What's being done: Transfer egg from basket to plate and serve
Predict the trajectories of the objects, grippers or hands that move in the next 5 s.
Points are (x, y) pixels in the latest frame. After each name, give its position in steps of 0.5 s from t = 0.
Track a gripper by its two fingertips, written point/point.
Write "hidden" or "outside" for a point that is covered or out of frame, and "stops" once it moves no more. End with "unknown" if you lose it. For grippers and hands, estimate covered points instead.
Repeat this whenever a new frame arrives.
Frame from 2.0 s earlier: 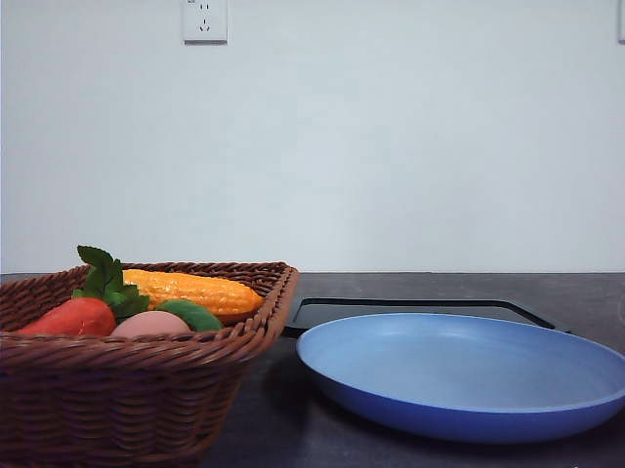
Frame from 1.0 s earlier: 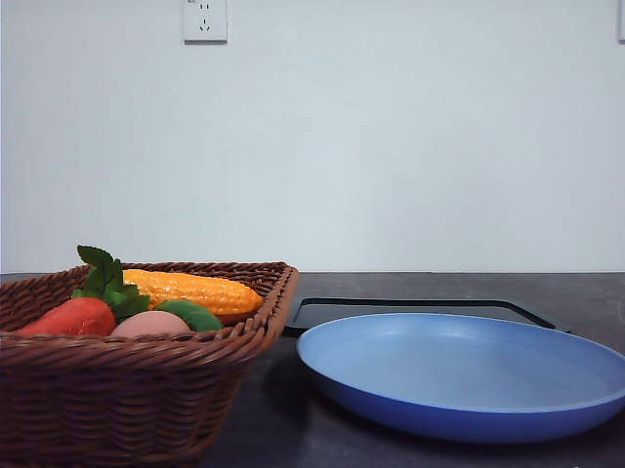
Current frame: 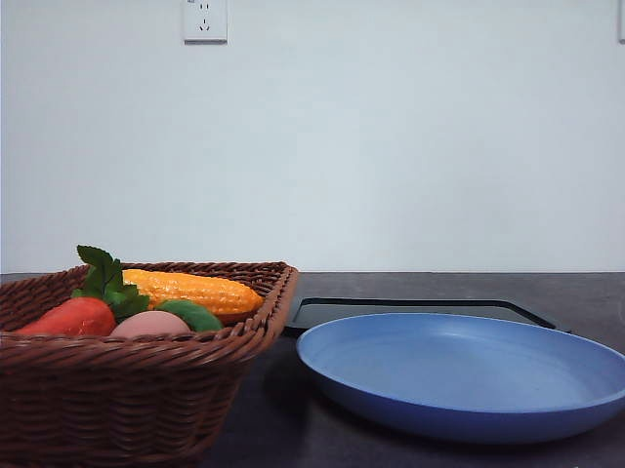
blue plate: (465, 376) (465, 376) (465, 376) (465, 376) (465, 376) (463, 375) (502, 270) (533, 180) stops
robot's left gripper: outside outside (8, 103)/(37, 66) (10, 101)/(39, 64) (22, 98)/(50, 59) (23, 98)/(52, 57) (53, 126)/(91, 69) (103, 267)/(161, 238) (134, 336)/(196, 315) (142, 371)/(198, 356) (151, 369)/(185, 360)
robot's right gripper: outside (623, 67)/(623, 67) (589, 121)/(612, 135) (611, 223)/outside (570, 337)/(599, 352) (574, 372)/(574, 372) outside outside stops

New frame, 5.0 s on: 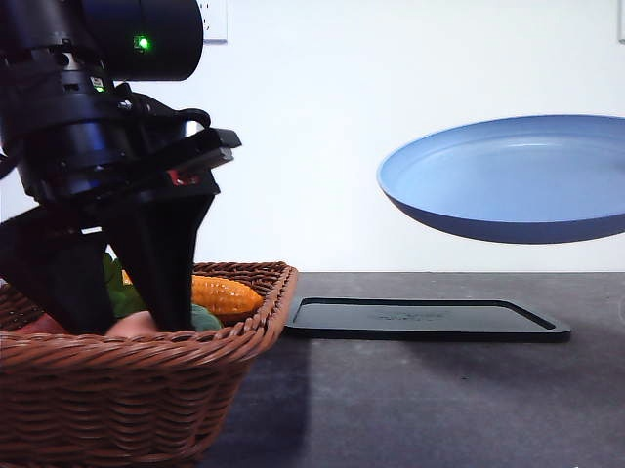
brown egg: (144, 337) (203, 136) (370, 23) (400, 126) (417, 186) (440, 206) (484, 245) (442, 265) (417, 291) (420, 299) (422, 299)
blue plate: (533, 179) (510, 165) (436, 210) (432, 218) (430, 223) (443, 234) (466, 257) (428, 270) (416, 293) (419, 300) (419, 300)
robot's left gripper: (151, 369)/(185, 360) (200, 158)/(227, 144) (373, 22)/outside (423, 173)/(459, 156) (419, 197)/(478, 173) (367, 110)/(429, 78) outside outside outside outside outside
robot's right gripper: outside outside (546, 200)/(546, 200) (534, 208)/(534, 208) (536, 209)/(536, 209) (540, 212)/(540, 212) (566, 259)/(566, 259) (504, 269)/(504, 269) (487, 305)/(487, 305) (485, 301)/(506, 314) (506, 192)/(518, 199)

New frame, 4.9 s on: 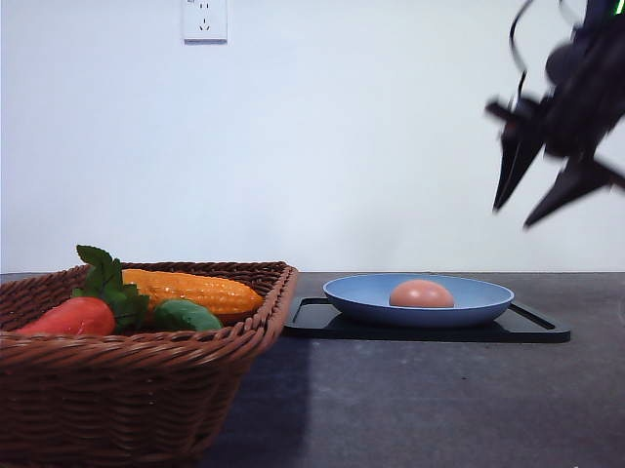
robot's left gripper: outside (93, 14)/(93, 14) (35, 69)/(35, 69) (6, 106)/(6, 106) (6, 106)/(6, 106) outside outside outside stops
robot's right gripper: (493, 222)/(513, 234) (510, 85)/(510, 85) (530, 79)/(530, 79) (543, 161)/(543, 161) (542, 159)/(542, 159) (542, 159)/(542, 159) (542, 159)/(542, 159) (542, 159)/(542, 159) (542, 159)/(542, 159) (552, 145)/(552, 145) outside

